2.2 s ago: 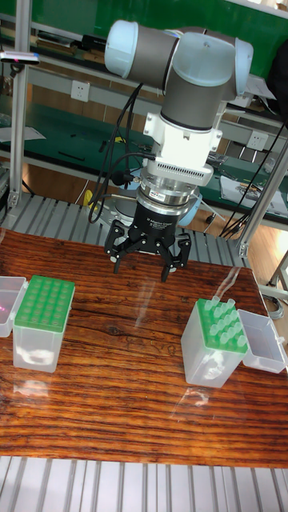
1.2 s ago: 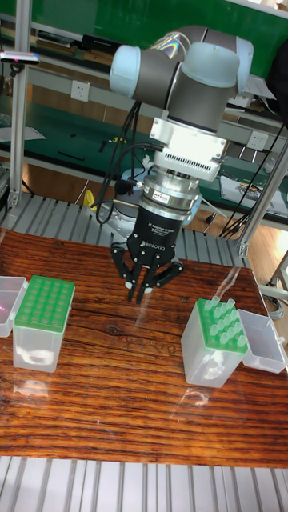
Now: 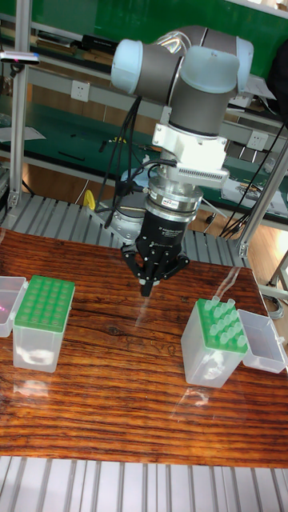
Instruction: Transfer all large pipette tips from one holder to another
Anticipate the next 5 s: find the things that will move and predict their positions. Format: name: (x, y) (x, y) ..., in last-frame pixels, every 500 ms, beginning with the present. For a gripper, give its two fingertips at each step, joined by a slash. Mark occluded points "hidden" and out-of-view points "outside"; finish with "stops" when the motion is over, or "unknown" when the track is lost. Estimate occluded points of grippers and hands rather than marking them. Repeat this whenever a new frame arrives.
black two-finger gripper: (144, 296)/(147, 296) (141, 292)/(145, 292) (142, 292)/(146, 292) (154, 307)/(158, 307) (155, 296)/(159, 296) (156, 286)/(160, 286) (159, 284)/(163, 284) (159, 284)/(163, 284) (156, 283)/(159, 283) (152, 282)/(156, 282) (169, 293)/(172, 293)

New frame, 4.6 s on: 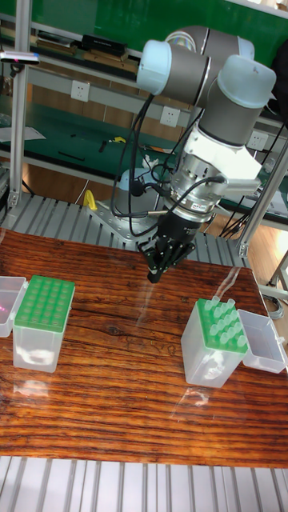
black two-finger gripper: (152, 282)/(155, 282) (173, 295)/(176, 295) (196, 300)/(200, 300) (210, 303)/(214, 303) (207, 305)/(215, 304) (203, 307)/(215, 305) (202, 304)/(216, 302) (203, 304)/(216, 303) (203, 305)/(216, 304) (203, 304)/(216, 302) (203, 303)/(215, 301)

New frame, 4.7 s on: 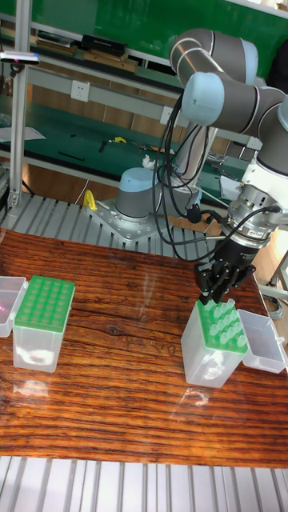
black two-finger gripper: (203, 304)/(216, 302) (203, 303)/(215, 300) (202, 302)/(213, 297) (202, 303)/(213, 297) (203, 305)/(212, 298) (204, 306)/(212, 299) (205, 306)/(211, 298) (205, 306)/(211, 297) (205, 309)/(210, 300) (205, 311)/(210, 302) (205, 310)/(210, 302)

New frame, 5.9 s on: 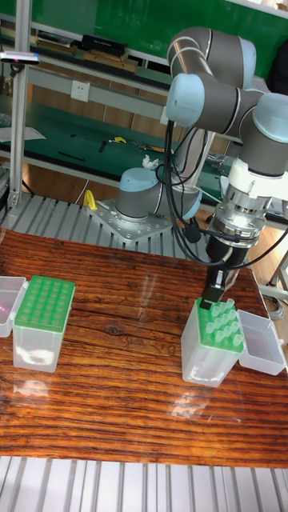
large translucent pipette tip: (200, 323) (200, 323) (200, 323) (199, 324) (198, 324) (198, 320) (197, 316) (199, 311) (202, 306) (204, 302) (204, 300)
black two-finger gripper: (205, 308)/(209, 302) (205, 308)/(209, 303) (206, 307)/(209, 304) (205, 308)/(208, 304) (205, 307)/(207, 304) (205, 303)/(207, 299) (205, 298)/(207, 295) (207, 293)/(209, 289) (210, 286)/(213, 283) (213, 282)/(215, 278) (214, 279)/(217, 276)

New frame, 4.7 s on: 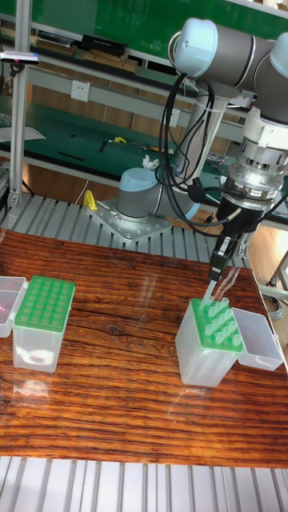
large translucent pipette tip: (204, 300) (204, 299) (205, 301) (206, 304) (207, 306) (204, 306) (202, 307) (200, 307) (198, 308) (199, 305) (200, 302)
clear tip holder with green rack: (218, 342) (218, 342) (217, 343) (217, 344) (216, 345) (215, 346) (214, 347) (213, 347) stops
black two-finger gripper: (214, 280)/(216, 277) (214, 279)/(217, 276) (215, 281)/(217, 278) (215, 283)/(218, 280) (216, 285)/(219, 282) (214, 285)/(217, 282) (212, 286)/(215, 282) (209, 286)/(212, 283) (207, 287)/(209, 283) (208, 283)/(211, 280) (210, 280)/(213, 277)

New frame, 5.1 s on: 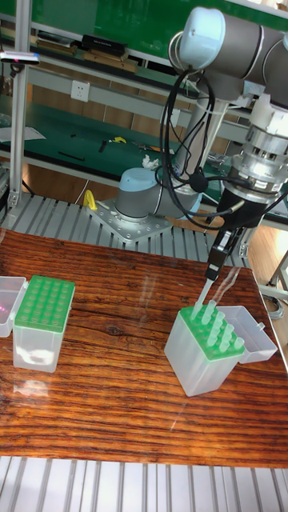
large translucent pipette tip: (200, 301) (203, 296) (205, 290) (204, 280) (203, 270) (196, 267) (184, 266) (173, 265) (165, 264) (148, 260) (131, 255)
black two-finger gripper: (210, 279)/(213, 276) (214, 273)/(217, 270) (217, 266)/(219, 263) (215, 255)/(218, 253) (213, 244)/(216, 242) (205, 241)/(209, 239) (192, 239)/(196, 237) (179, 237)/(185, 235) (169, 234)/(176, 233) (151, 230)/(159, 229) (134, 226)/(141, 225)

